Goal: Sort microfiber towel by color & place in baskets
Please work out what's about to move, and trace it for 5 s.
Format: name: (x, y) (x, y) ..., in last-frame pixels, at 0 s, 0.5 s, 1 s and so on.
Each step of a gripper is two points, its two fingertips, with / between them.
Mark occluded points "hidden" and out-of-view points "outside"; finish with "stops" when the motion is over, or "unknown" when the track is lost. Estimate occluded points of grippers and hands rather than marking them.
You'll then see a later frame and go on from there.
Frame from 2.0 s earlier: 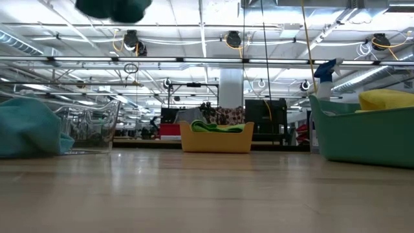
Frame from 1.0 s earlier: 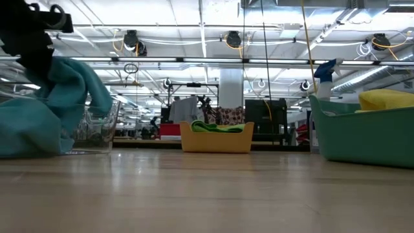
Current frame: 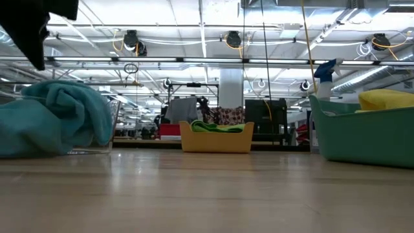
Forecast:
teal microfiber towel: (69, 115) (69, 117) (67, 121) (66, 125) stops
robot's left gripper: (40, 72)/(37, 71) (70, 85)/(69, 86) (58, 121)/(58, 121) (62, 94)/(60, 96) (85, 60)/(79, 58) outside outside outside outside (89, 16)/(87, 15) (73, 21)/(71, 20)
robot's right gripper: outside outside outside outside outside outside outside outside (330, 17)/(330, 17) (350, 32)/(350, 32) (362, 31)/(362, 31)

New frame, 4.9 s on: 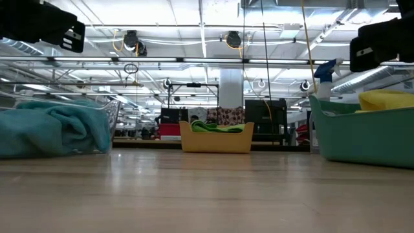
robot's left gripper: (75, 20)/(73, 19) (66, 19)/(64, 18) (65, 34)/(63, 33) (59, 27)/(57, 27) (69, 32)/(67, 32) (71, 34)/(69, 34) (72, 36)/(70, 35) (72, 36)/(70, 36) (88, 45)/(87, 45) (99, 55)/(99, 55) (99, 55)/(97, 55)
robot's right gripper: (361, 29)/(361, 29) (357, 37)/(357, 37) (349, 39)/(349, 39) (338, 43)/(338, 43) (336, 50)/(336, 50) (342, 48)/(342, 48) (347, 45)/(347, 45) (352, 43)/(352, 43) stops

